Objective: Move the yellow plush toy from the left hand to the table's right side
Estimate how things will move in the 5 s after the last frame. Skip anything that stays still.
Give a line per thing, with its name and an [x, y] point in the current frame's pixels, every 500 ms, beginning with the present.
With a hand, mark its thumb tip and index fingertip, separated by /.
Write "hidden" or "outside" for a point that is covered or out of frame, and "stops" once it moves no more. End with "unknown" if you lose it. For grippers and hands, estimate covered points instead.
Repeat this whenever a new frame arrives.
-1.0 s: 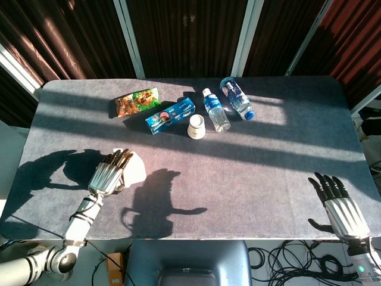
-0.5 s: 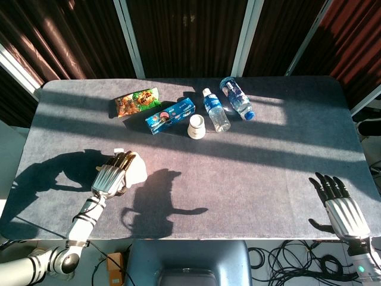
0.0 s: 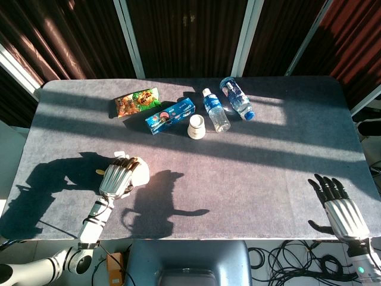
yellow plush toy with striped scarf: [126, 173] [142, 176] [181, 186] [185, 191] [181, 190] [180, 191] [180, 191] [180, 191] [182, 189] [190, 178] [231, 166]
left robot hand: [133, 184]/[139, 163] [148, 187]/[154, 166] [185, 200]/[194, 176] [192, 206]/[206, 175] [182, 200]/[193, 172] [146, 195]/[156, 163] [86, 203]/[88, 168] [70, 209]/[69, 174] [71, 210]/[70, 175] [71, 211]/[71, 175] [74, 214]/[75, 178]
right robot hand: [308, 221]/[308, 179] [307, 222]/[307, 181] [307, 223]/[305, 182] [307, 222]/[305, 181] [306, 223]/[304, 182] [304, 223]/[299, 183] [276, 219]/[269, 180] [224, 213]/[214, 177] [197, 211]/[186, 176] [200, 195]/[193, 165] [239, 183]/[235, 154]

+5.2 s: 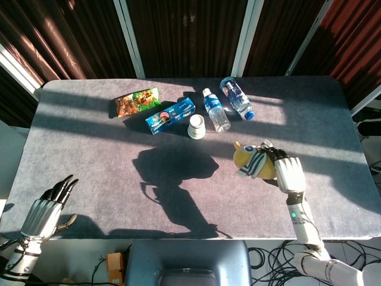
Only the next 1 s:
yellow plush toy with striped scarf: [257, 161] [273, 165] [274, 174]
right robot hand: [264, 179]/[261, 150] [273, 185]/[274, 150] [286, 204]/[288, 166]

